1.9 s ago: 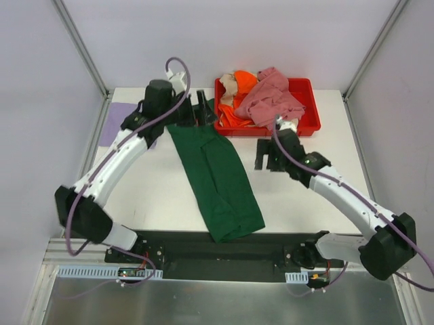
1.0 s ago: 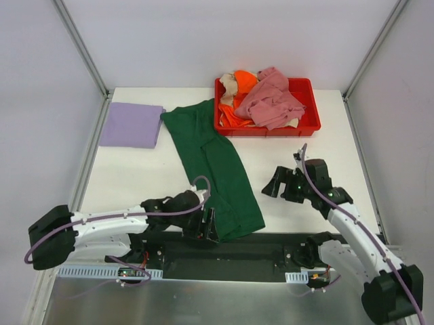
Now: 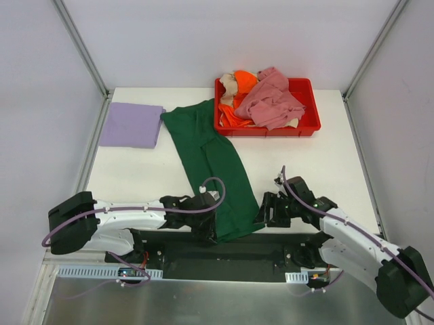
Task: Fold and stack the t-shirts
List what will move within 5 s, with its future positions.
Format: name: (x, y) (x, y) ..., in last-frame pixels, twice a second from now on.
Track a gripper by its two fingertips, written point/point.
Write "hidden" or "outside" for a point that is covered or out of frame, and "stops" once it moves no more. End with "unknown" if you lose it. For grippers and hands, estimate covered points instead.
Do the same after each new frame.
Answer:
dark green t-shirt: (214, 169) (212, 173) (210, 174) (206, 159) (205, 153) stops
robot's left gripper: (216, 240)/(217, 240) (214, 246)/(215, 246) (218, 244)/(218, 244) (200, 200)/(200, 200) (190, 178)/(191, 177) (187, 166)/(188, 166) (185, 168)/(191, 167) (179, 166)/(201, 161) (173, 186)/(194, 181) (186, 179)/(206, 175) (205, 187)/(221, 184)
robot's right gripper: (254, 222)/(267, 225) (261, 224)/(261, 224) (256, 219)/(256, 219) (243, 176)/(243, 176) (233, 151)/(233, 151) (232, 146)/(232, 146) (226, 144)/(235, 145) (220, 154)/(239, 155) (191, 157)/(208, 156) (206, 156)/(223, 155) (221, 171)/(232, 177)

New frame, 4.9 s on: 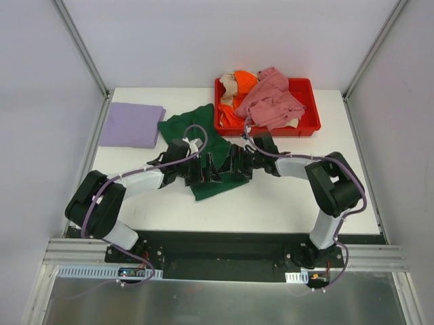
dark green t-shirt: (205, 152) (203, 168) (201, 178) (201, 178) (201, 178) (201, 178) (203, 178) (217, 180) (223, 179) (226, 179) (228, 180)
robot's left gripper: (206, 183)/(222, 179) (205, 199)/(219, 197) (200, 216)/(216, 216) (202, 222)/(215, 227) (206, 224)/(215, 230) (204, 234)/(209, 238) (205, 236)/(205, 237) (226, 229)/(228, 231) (240, 224)/(248, 231) (244, 227)/(252, 234) (252, 230)/(253, 231)
robot's right gripper: (217, 171)/(230, 177) (226, 180)/(235, 186) (227, 196)/(239, 200) (245, 193)/(263, 196) (247, 202)/(265, 209) (242, 200)/(256, 206) (249, 201)/(249, 201) (266, 189)/(266, 189) (277, 190)/(277, 190) stops

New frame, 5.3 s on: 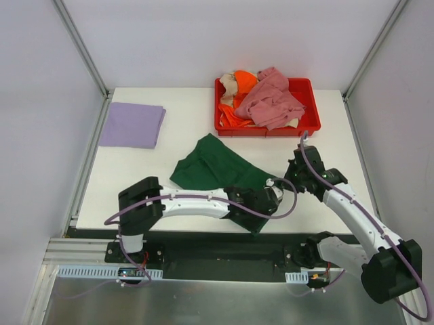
dark green t-shirt: (229, 181) (247, 190) (249, 193) (241, 190) (237, 186) (234, 185) (233, 184) (233, 184) (231, 185) (227, 189) (227, 192)
robot's left gripper: (256, 227)/(257, 228) (283, 219)/(283, 220) (271, 209)/(272, 209) (244, 201)/(245, 201) (219, 197)/(219, 198) (211, 196)/(212, 196) (196, 199)/(213, 198) (211, 184)/(229, 183) (216, 193)/(234, 190) (203, 180)/(222, 176) (188, 180)/(207, 176)
robot's right gripper: (281, 185)/(281, 185) (297, 173)/(297, 173) (292, 165)/(292, 165) (263, 152)/(263, 152) (238, 149)/(238, 149) (226, 149)/(226, 149) (211, 145)/(226, 147) (226, 147)/(246, 151) (231, 165)/(250, 170) (230, 192)/(248, 200) (251, 175)/(271, 184)

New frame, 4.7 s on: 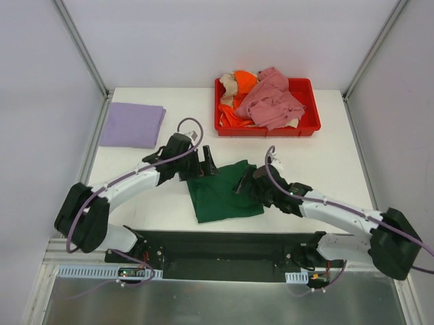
dark green t-shirt: (227, 192) (227, 192) (233, 192) (216, 179) (174, 144) (154, 121) (147, 117) (140, 117) (136, 119) (133, 119) (132, 118)
robot's left gripper: (199, 176)/(218, 172) (182, 198)/(202, 190) (202, 193)/(212, 189) (194, 175)/(194, 175) (151, 128)/(152, 129) (135, 97)/(135, 97) (125, 95)/(126, 96) (116, 100)/(117, 101) (107, 98)/(130, 104) (155, 100)/(177, 96) (179, 190)/(198, 189)
robot's right gripper: (234, 189)/(253, 197) (267, 177)/(285, 187) (278, 184)/(296, 196) (283, 185)/(304, 195) (293, 182)/(316, 191) (301, 181)/(323, 192) (300, 183)/(323, 193) (300, 182)/(324, 192) (298, 178)/(322, 187) (278, 165)/(303, 165) (265, 172)/(287, 173)

